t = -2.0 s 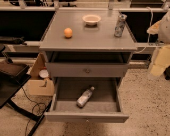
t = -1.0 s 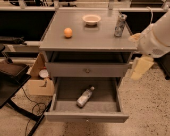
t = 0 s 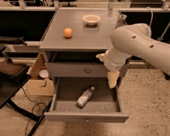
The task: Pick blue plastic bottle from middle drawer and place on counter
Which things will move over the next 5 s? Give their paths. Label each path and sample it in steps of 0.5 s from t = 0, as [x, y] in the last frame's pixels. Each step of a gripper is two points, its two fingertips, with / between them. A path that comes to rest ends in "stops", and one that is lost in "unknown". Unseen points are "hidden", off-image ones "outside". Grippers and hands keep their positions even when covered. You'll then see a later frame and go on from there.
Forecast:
robot gripper with yellow fingers: [96, 56]/[112, 88] [95, 59]/[111, 89] [93, 62]/[110, 91] [87, 70]/[107, 94] [82, 78]/[104, 97] [81, 80]/[102, 98] [78, 84]/[98, 101] [76, 87]/[95, 101] [76, 89]/[92, 100] [77, 93]/[89, 101] [78, 96]/[87, 101]

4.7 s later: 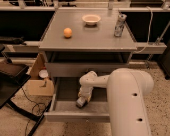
clear plastic bottle with blue label: [84, 97] [83, 97] [83, 98] [84, 98] [87, 98] [95, 97] [113, 93] [115, 81] [107, 62] [101, 49] [99, 47]
robot gripper with yellow fingers: [79, 96]/[88, 102] [78, 96]/[87, 101] [78, 96]/[87, 101] [78, 97]/[88, 102] [81, 96]/[91, 101] [89, 95]/[99, 99] [105, 92]/[116, 95] [106, 81]/[118, 82] [97, 64]/[110, 62] [91, 53]/[105, 50] [89, 51]/[103, 48]

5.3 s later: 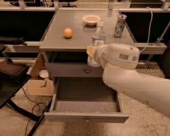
clear plastic bottle with blue label: [96, 46] [96, 39] [98, 34] [96, 31] [92, 27] [90, 25] [90, 25] [89, 26] [88, 29] stops
robot gripper with yellow fingers: [87, 49]/[101, 47] [87, 42]/[100, 42] [89, 35]/[101, 39] [87, 33]/[100, 35] [84, 31]/[99, 29] [82, 29]/[98, 26] [82, 29]/[97, 26] [81, 30]/[96, 27] [81, 32]/[95, 30] stops

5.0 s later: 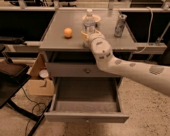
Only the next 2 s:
clear plastic bottle with blue label: [89, 29] [90, 29] [93, 29] stops
robot gripper with yellow fingers: [82, 32]/[96, 30] [83, 32]/[97, 30] [82, 33]/[103, 31] [80, 32]/[109, 29] [80, 26]/[113, 20]

